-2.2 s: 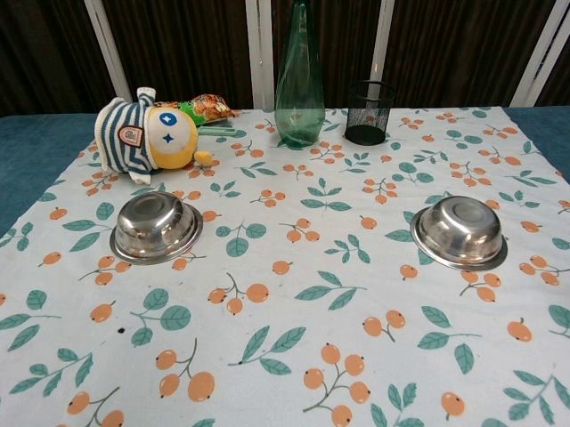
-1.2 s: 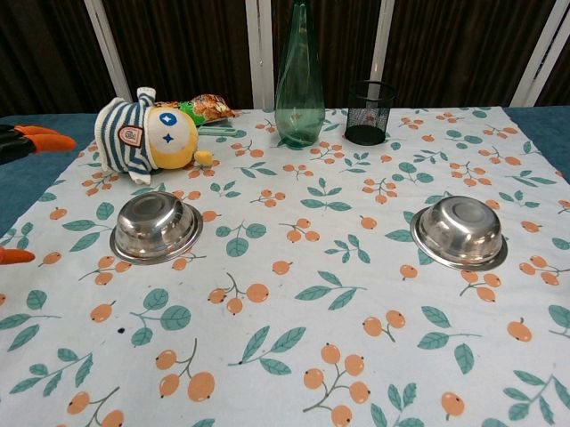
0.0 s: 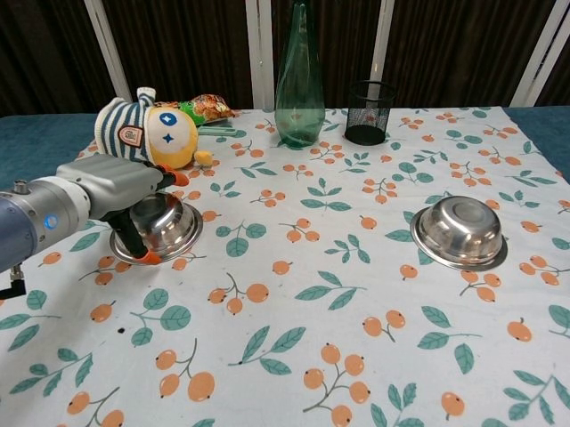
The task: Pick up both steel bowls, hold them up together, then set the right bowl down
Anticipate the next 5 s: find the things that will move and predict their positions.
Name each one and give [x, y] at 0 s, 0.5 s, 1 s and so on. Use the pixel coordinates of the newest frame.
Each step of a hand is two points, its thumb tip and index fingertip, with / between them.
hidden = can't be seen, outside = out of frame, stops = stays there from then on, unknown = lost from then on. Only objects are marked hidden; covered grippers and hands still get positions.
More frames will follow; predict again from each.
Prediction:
steel bowl: [156, 228] [155, 229] [153, 235] [152, 240] [156, 238] [170, 225] [173, 210] [163, 206] [151, 209] [161, 238] [176, 249]
left robot hand: [159, 261]/[187, 181] [159, 264]/[185, 185] [163, 266]/[188, 190] [164, 271]/[183, 206] [164, 269]/[186, 208] [177, 254]/[200, 191] [175, 241]/[203, 171] [163, 240]/[196, 164] [149, 246]/[187, 166] [152, 279]/[200, 194] [166, 292]/[218, 202]
right robot hand: outside outside outside outside outside outside outside outside [526, 247]/[453, 159] [454, 238]/[393, 159] [470, 230]/[412, 165]

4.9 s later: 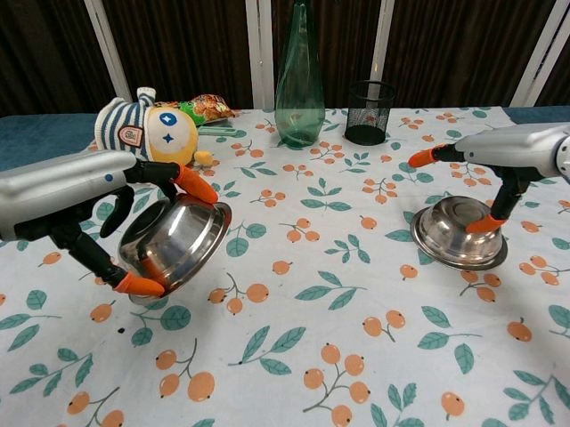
steel bowl: [174, 247] [189, 258] [193, 261] [195, 263] [192, 262] [191, 263] [191, 262] [197, 247] [200, 201] [188, 147] [170, 107]
steel bowl: [459, 233] [459, 233] [459, 233] [459, 233] [459, 233] [460, 234] [465, 232] [473, 212] [486, 155] [478, 119] [436, 129]
left robot hand: [164, 291]/[216, 200] [179, 303]/[231, 212] [183, 307]/[234, 217] [185, 310]/[236, 220] [183, 309]/[233, 220] [182, 309]/[232, 221] [181, 307]/[232, 219] [188, 291]/[237, 201] [194, 248]/[239, 143] [186, 200]/[226, 78] [171, 168]/[210, 33]
right robot hand: [467, 229]/[409, 163] [495, 239]/[436, 177] [503, 251]/[444, 190] [496, 250]/[438, 186] [487, 257]/[431, 193] [485, 249]/[439, 197] [489, 248]/[444, 195] [496, 228]/[459, 174] [506, 164]/[486, 123] [498, 116]/[488, 105] [462, 117]/[446, 132]

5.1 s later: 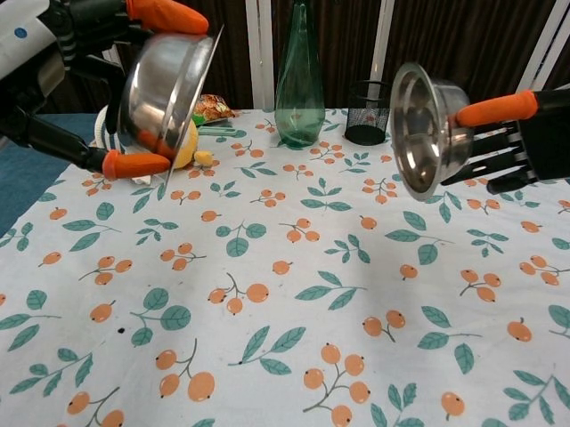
steel bowl: [167, 101] [198, 127] [225, 141] [237, 144] [234, 145] [232, 141] [232, 132] [247, 142] [260, 139] [258, 143] [245, 149]
steel bowl: [430, 130] [365, 130] [324, 130] [302, 132] [308, 125] [328, 128] [350, 138] [306, 147] [306, 145] [340, 144] [390, 166]
left robot hand: [169, 164]/[208, 27] [195, 186]/[234, 54] [223, 200]/[265, 63] [235, 207]/[277, 65] [231, 210]/[274, 67] [227, 205]/[271, 63] [228, 196]/[271, 56] [243, 204]/[284, 68] [260, 202]/[297, 61] [255, 207]/[297, 65] [240, 210]/[285, 74]
right robot hand: [458, 117]/[441, 136] [388, 116]/[376, 141] [341, 114]/[335, 148] [312, 126]/[308, 160] [321, 125]/[317, 157] [345, 126]/[338, 156] [366, 134]/[356, 162] [330, 147]/[321, 172] [326, 149]/[320, 171] [363, 145]/[355, 168] [414, 170]/[404, 171]

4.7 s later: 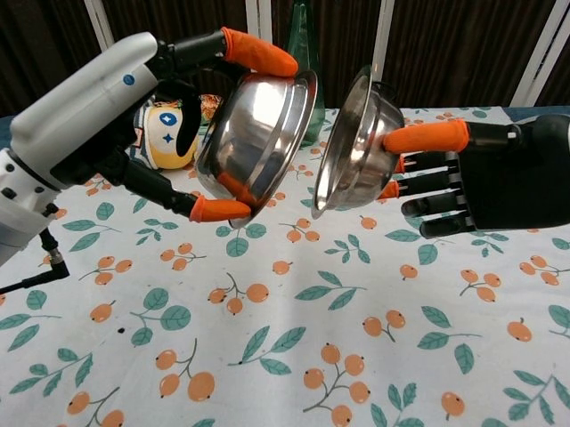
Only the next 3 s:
steel bowl: [256, 147] [238, 150] [226, 164] [216, 201] [197, 251] [169, 292] [169, 307]
steel bowl: [359, 144] [410, 180] [433, 227] [412, 287] [389, 325] stops
left robot hand: [250, 211]/[296, 69] [232, 209]/[278, 76] [219, 219]/[264, 96] [207, 251]/[256, 144] [183, 297]/[238, 207] [151, 332]/[211, 247] [142, 338]/[210, 230]
right robot hand: [385, 142]/[374, 167] [433, 188]/[424, 174] [459, 250]/[452, 210] [459, 280]/[464, 254] [461, 267]/[461, 244] [484, 251]/[443, 155] [495, 245]/[450, 146]

